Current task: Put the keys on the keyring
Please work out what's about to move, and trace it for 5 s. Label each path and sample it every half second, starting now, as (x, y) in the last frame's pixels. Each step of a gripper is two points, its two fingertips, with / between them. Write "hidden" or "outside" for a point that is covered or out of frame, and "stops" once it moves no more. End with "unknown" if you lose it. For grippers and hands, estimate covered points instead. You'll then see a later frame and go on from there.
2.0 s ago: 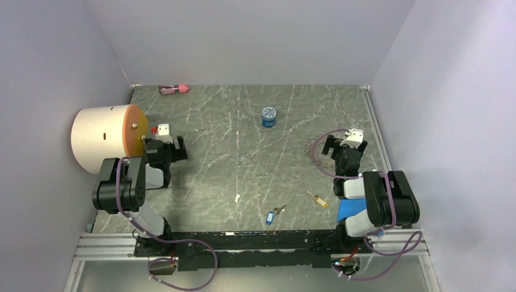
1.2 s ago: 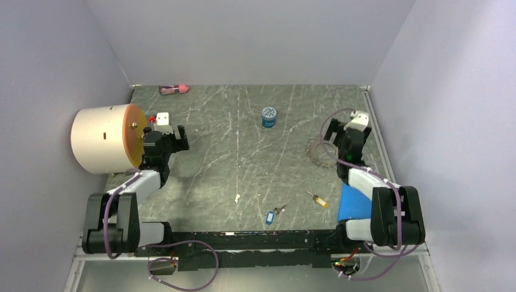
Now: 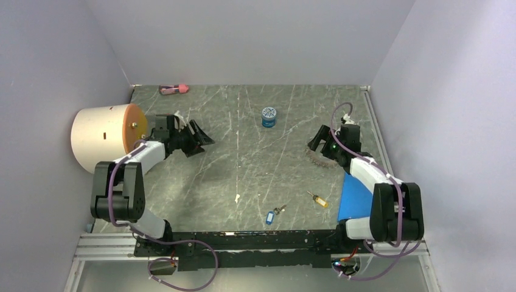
large metal keyring disc: (324, 151) (324, 151) (319, 151) (292, 155) (272, 164) (271, 165) (271, 165) (271, 165) (271, 165) (265, 166) (258, 168)
robot's left gripper: (205, 149)/(214, 142) (211, 149)/(222, 142) (202, 139)/(215, 133) (196, 141)/(209, 135) (197, 143)/(211, 137) (208, 151)/(220, 144) (227, 167)/(236, 160) (234, 172)/(243, 166) (237, 169)/(245, 164) (237, 167)/(245, 163) (224, 159)/(234, 157)
robot's right gripper: (309, 144)/(327, 152) (302, 147)/(319, 155) (296, 146)/(311, 154) (264, 155)/(278, 158) (249, 166)/(262, 168) (256, 153)/(270, 155) (287, 142)/(302, 148) (300, 144)/(315, 152) (293, 149)/(304, 156) (272, 166)/(281, 170) (269, 170)/(280, 173)

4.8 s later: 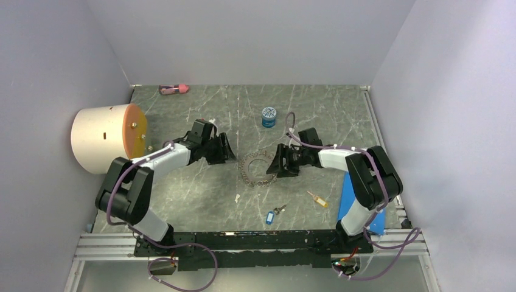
large metal keyring disc: (258, 168) (258, 168) (247, 172) stops
robot's left gripper: (225, 161)/(235, 159) (226, 165)/(236, 162) (221, 152)/(233, 150) (215, 149)/(228, 149) (219, 155)/(230, 155) (226, 159)/(236, 160) (228, 159)/(237, 162) (223, 154)/(233, 158) (225, 158)/(234, 158) (222, 162)/(230, 160) (220, 163)/(226, 161)
robot's right gripper: (267, 172)/(277, 175) (268, 162)/(280, 164) (254, 177)/(264, 177) (257, 169)/(269, 168) (266, 174)/(274, 175) (263, 167)/(268, 170) (261, 164)/(266, 168) (263, 165)/(269, 168) (262, 158)/(270, 159) (261, 162)/(268, 163) (260, 162)/(268, 163)

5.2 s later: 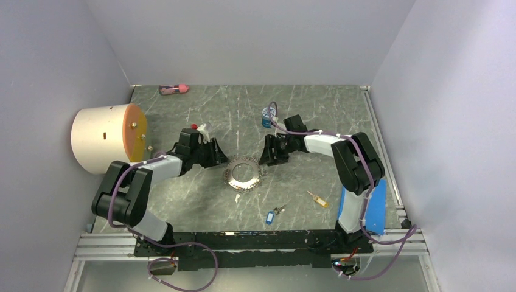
robot's left gripper: (223, 162)/(229, 160) (226, 158)/(231, 157) (218, 174)/(224, 172) (223, 180)/(227, 179) (224, 165)/(228, 164) (216, 174)/(222, 172) (221, 182)/(227, 180) (218, 180)/(224, 178) (214, 180)/(220, 178) (221, 182)/(227, 181) (221, 183)/(226, 182)
robot's right gripper: (259, 164)/(267, 164) (254, 153)/(262, 153) (249, 163)/(257, 162) (256, 173)/(260, 173) (259, 188)/(263, 187) (257, 181)/(264, 178) (257, 190)/(263, 186) (258, 186)/(264, 183) (253, 174)/(259, 172) (241, 187)/(247, 183) (243, 191)/(247, 188)

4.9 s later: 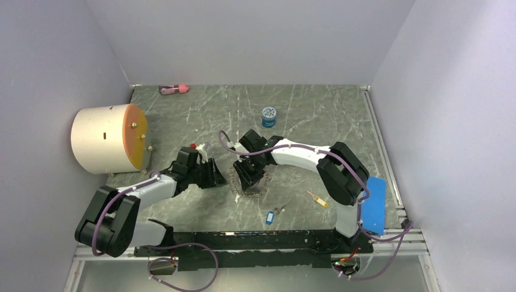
robot's left gripper: (221, 183)/(226, 182) (220, 183)/(226, 181) (220, 183)/(225, 182) (220, 183)/(225, 182) (220, 181)/(226, 181) (227, 170)/(231, 171) (231, 172)/(234, 173) (231, 173)/(235, 175) (234, 173)/(235, 174) (235, 171)/(235, 171) (238, 157)/(238, 157)
robot's right gripper: (243, 190)/(247, 188) (243, 193)/(245, 191) (247, 191)/(247, 191) (249, 189)/(250, 188) (249, 175)/(255, 172) (251, 170)/(257, 168) (251, 170)/(257, 168) (251, 170)/(257, 168) (251, 170)/(257, 169) (251, 169)/(261, 165) (251, 162)/(259, 153)

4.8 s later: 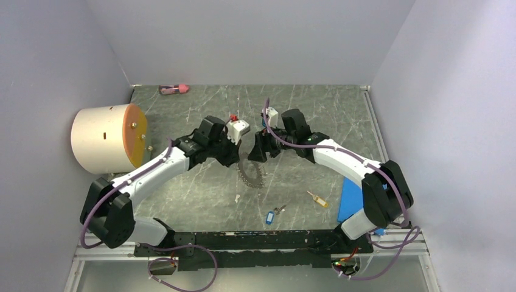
large metal keyring disc: (252, 171) (250, 171) (235, 174) (235, 175) (238, 176) (240, 176) (240, 175) stops
robot's left gripper: (239, 159)/(239, 159) (240, 158)/(240, 158) (244, 161)/(244, 161) (244, 161)/(244, 161) (245, 160)/(245, 161) (237, 143)/(241, 151) (232, 162)/(233, 167) (238, 165)/(238, 170) (242, 163)/(242, 167) (244, 164)/(244, 164) (240, 159)/(240, 159)
robot's right gripper: (249, 158)/(258, 150) (249, 163)/(252, 150) (243, 163)/(243, 156) (241, 167)/(241, 162) (241, 165)/(241, 164) (243, 166)/(243, 166) (243, 166)/(243, 166) (243, 166)/(243, 166) (243, 167)/(243, 167) (243, 168)/(243, 168) (245, 170)/(246, 158)

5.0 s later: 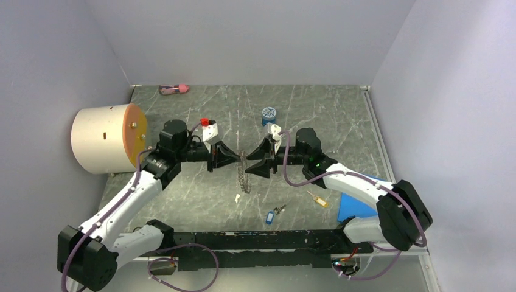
large metal keyring disc: (244, 173) (238, 178) (234, 182) (233, 184) (234, 183) (239, 179) stops
robot's left gripper: (241, 159)/(241, 159) (234, 165)/(234, 165) (233, 172)/(233, 172) (235, 172)/(235, 172) (238, 162)/(239, 168) (227, 151)/(229, 157) (225, 163)/(227, 171) (228, 158)/(230, 164) (233, 161)/(234, 167) (234, 162)/(235, 165) (236, 162)/(236, 162)
robot's right gripper: (245, 170)/(246, 158) (243, 168)/(244, 159) (235, 171)/(234, 165) (234, 174)/(233, 172) (233, 173)/(233, 173) (237, 168)/(237, 167) (237, 163)/(237, 163) stops

